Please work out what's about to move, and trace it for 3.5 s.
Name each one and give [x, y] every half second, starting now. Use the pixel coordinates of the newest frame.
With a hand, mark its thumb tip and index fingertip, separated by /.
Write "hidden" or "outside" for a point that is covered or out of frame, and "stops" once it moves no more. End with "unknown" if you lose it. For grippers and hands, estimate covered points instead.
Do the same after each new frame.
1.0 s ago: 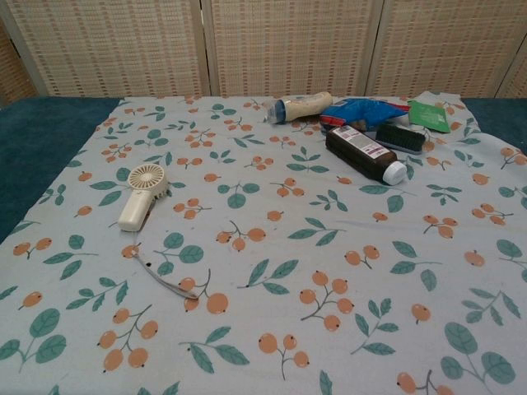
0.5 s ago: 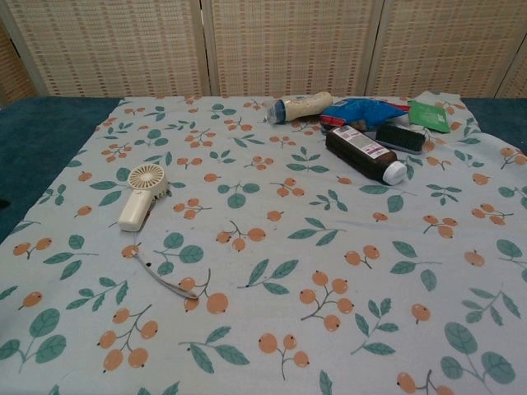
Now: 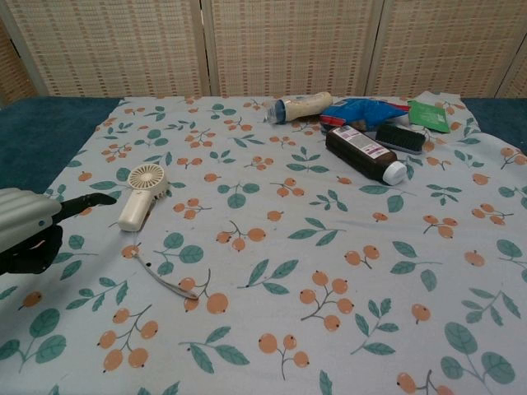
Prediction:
left robot hand: [54, 229]/[116, 202] [83, 210]/[137, 185] [88, 211]/[140, 188] [89, 211]/[139, 188] [90, 213]/[140, 191] [90, 216]/[140, 192] [88, 207]/[139, 184] outside

